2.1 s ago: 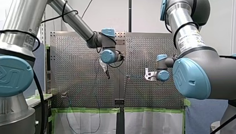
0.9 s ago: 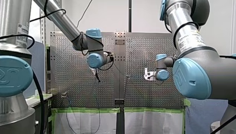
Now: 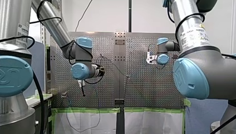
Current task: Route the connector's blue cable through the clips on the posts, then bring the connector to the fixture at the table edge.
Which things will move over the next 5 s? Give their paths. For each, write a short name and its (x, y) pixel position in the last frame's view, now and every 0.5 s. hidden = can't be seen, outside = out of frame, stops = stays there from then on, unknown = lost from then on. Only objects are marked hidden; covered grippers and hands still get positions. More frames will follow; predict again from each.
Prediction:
thin blue cable: (99, 86) (99, 83) (100, 81) stops
robot's left gripper: (102, 71) (96, 78) (93, 81) (91, 81) stops
robot's right gripper: (157, 59) (163, 47) (170, 49) (172, 51) (174, 54) (176, 55) (176, 57) (176, 56) (174, 59) (173, 58) (176, 57)

